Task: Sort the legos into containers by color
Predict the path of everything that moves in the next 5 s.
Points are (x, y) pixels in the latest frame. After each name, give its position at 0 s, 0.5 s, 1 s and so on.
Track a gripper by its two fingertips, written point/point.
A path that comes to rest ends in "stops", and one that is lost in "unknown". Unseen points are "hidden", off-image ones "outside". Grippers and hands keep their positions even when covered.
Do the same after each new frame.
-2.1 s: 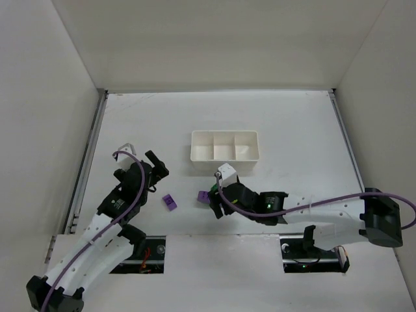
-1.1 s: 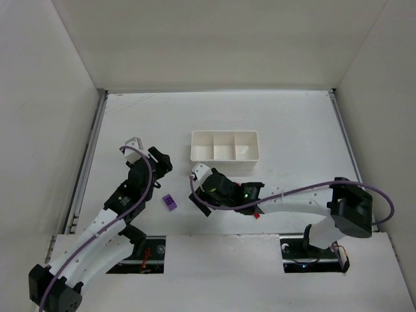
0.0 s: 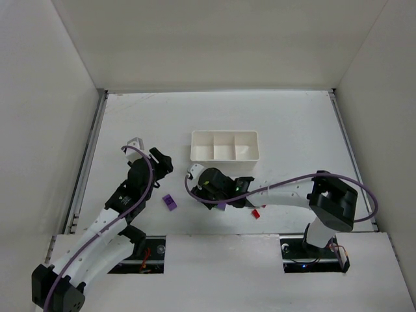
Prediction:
chunky purple brick: hidden (213, 168) (207, 155) (204, 155) (202, 156) (203, 157) (218, 151) (241, 141) hidden hidden (249, 155)
curved purple brick: (220, 205) (225, 186) (217, 172) (213, 173) (210, 175) (209, 176) (206, 177) (204, 177) (204, 176) (204, 171) (204, 168)
flat green plate: hidden hidden (208, 162) (204, 162) (201, 163) (201, 163) (200, 163) (200, 162) (199, 160) (198, 156) (197, 153)
flat green plate: hidden (219, 180) (211, 169) hidden hidden hidden hidden hidden hidden hidden hidden
robot's left gripper: (156, 163)/(169, 157) (160, 163)/(172, 158) (186, 178)/(202, 178) (195, 170)/(211, 170) (197, 170)/(208, 169) (200, 168)/(207, 168) (200, 168)/(205, 168) (198, 169)/(203, 169) (200, 170)/(205, 169) (198, 164)/(201, 162) (199, 160)/(201, 158)
robot's right gripper: (202, 200)/(207, 192) (209, 176)/(215, 172) (206, 154)/(213, 152) (200, 156)/(207, 155) (200, 157)/(207, 156) (201, 157)/(207, 156) (208, 153)/(214, 152) (240, 139)/(246, 140) (247, 139)/(261, 142) (220, 167)/(233, 164) (209, 169)/(217, 167)

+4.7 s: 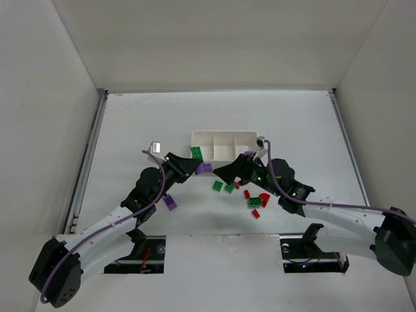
curved purple brick: (203, 168) (205, 168) (207, 171) (210, 172) (211, 172) (222, 193) hidden hidden hidden hidden hidden
flat green plate: (196, 153) (197, 152) (200, 155) (203, 156) (204, 156) (195, 154) (187, 155) stops
robot's left gripper: (198, 161)/(200, 159) (198, 159)/(200, 157) (202, 164)/(203, 162) (204, 164)/(205, 163) (203, 163)/(205, 161) (195, 161)/(197, 159) (187, 161)/(190, 158) stops
robot's right gripper: (214, 170)/(226, 168) (209, 169)/(215, 168) (211, 166)/(212, 166) (213, 167)/(215, 168) (214, 168)/(216, 168) (214, 165)/(216, 165) (214, 192)/(228, 188) (228, 196)/(245, 191) (227, 196)/(245, 189) (229, 198)/(247, 191) (230, 195)/(243, 190)

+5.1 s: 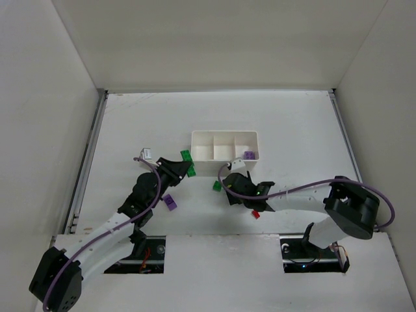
flat green plate: (187, 157) (186, 157) (185, 157) (183, 156) (188, 158) (198, 165) (202, 166) (205, 168) (205, 169) (205, 169) (209, 165)
flat green plate: (190, 170) (190, 170) (189, 170) (187, 169) (191, 172) (199, 179) (203, 180) (205, 182) (205, 182) (205, 182) (208, 177)
robot's left gripper: (187, 163)/(189, 161) (186, 163)/(189, 161) (185, 163)/(188, 161) (183, 162)/(186, 160) (188, 165)/(191, 163) (198, 173)/(201, 171) (200, 171)/(204, 170) (206, 174)/(209, 174) stops
robot's right gripper: (231, 194)/(242, 189) (228, 196)/(246, 189) (232, 195)/(248, 189) (230, 188)/(245, 183) (241, 140)/(256, 140) (237, 133)/(255, 133) (216, 151)/(233, 147) (201, 163)/(214, 160) (201, 162)/(210, 161) stops

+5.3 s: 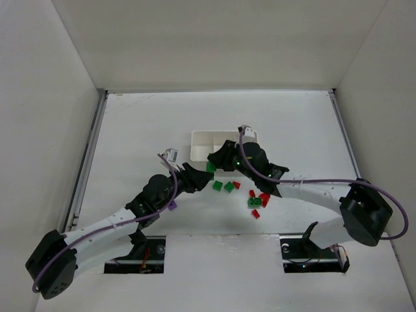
flat green plate: (211, 161) (214, 161) (214, 162) (218, 164) (224, 164) (230, 158) (230, 150) (227, 150) (226, 154) stops
flat green plate: (211, 172) (212, 172) (213, 173) (209, 168) (200, 161) (191, 157) (187, 155) (198, 151) (211, 147) hidden (230, 148)
robot's left gripper: (204, 173)/(212, 173) (207, 173)/(213, 173) (211, 173)/(216, 173) (211, 170)/(214, 171) (196, 165)/(200, 165) (192, 161)/(195, 161) (182, 158)/(185, 157) (192, 160)/(196, 159) (221, 145)/(225, 145) (223, 144)/(230, 143) (197, 139)/(208, 137)
robot's right gripper: (209, 156)/(215, 157) (211, 152)/(217, 153) (211, 157)/(216, 158) (216, 154)/(220, 155) (220, 157)/(224, 158) (228, 149)/(233, 149) (227, 141)/(233, 141) (222, 140)/(235, 140) (249, 146)/(254, 147) (252, 154)/(262, 155) (221, 178)/(226, 176)

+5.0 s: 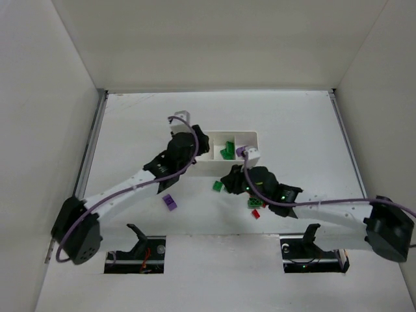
rectangular purple brick: (170, 202) (170, 202) hidden hidden hidden (213, 148) hidden (242, 144) stops
small square green brick: (217, 186) (217, 186) (217, 186) (217, 186) (217, 186) (217, 186) (217, 186) hidden hidden (210, 168) (206, 158)
robot's left gripper: (196, 139)/(207, 137) (148, 165)/(156, 158) (140, 176)/(149, 168) (141, 176)/(149, 168) (141, 175)/(149, 167) (179, 175)/(187, 172) (209, 182)/(218, 183) (213, 185)/(222, 188) (214, 183)/(222, 185) (204, 168)/(211, 169) (200, 161)/(208, 161)
robot's right gripper: (221, 178)/(226, 176) (170, 204)/(184, 194) (165, 204)/(177, 194) (161, 205)/(175, 196) (170, 200)/(176, 196) (227, 141)/(234, 141) (245, 141)/(253, 141) (237, 147)/(246, 147) (232, 183)/(245, 182) (223, 195)/(239, 192) (219, 186)/(232, 184)

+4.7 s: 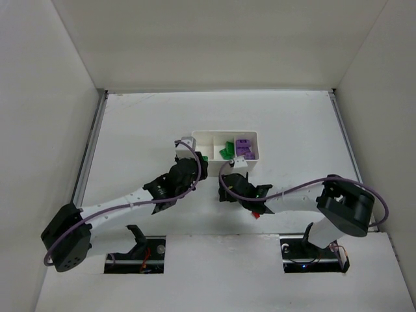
small square green brick: (204, 159) (207, 158) hidden (222, 154) stops
large green brick: hidden hidden hidden (255, 202) (255, 202) (255, 202) hidden hidden hidden hidden (221, 149)
robot's left gripper: (199, 162)/(207, 162) (202, 160)/(210, 160) (217, 146)/(225, 146) (216, 144)/(228, 144) (190, 156)/(202, 154) (197, 175)/(209, 175) (206, 178)/(217, 179) (206, 176)/(218, 178) (205, 174)/(217, 175) (206, 175)/(218, 177) (217, 182)/(229, 186)
robot's right gripper: (220, 191)/(233, 188) (223, 183)/(229, 182) (234, 176)/(241, 176) (243, 164)/(250, 164) (223, 145)/(231, 145) (239, 159)/(244, 160) (250, 198)/(268, 200) (246, 202)/(261, 203) (241, 194)/(253, 194) (222, 143)/(233, 144) (235, 143)/(242, 144)

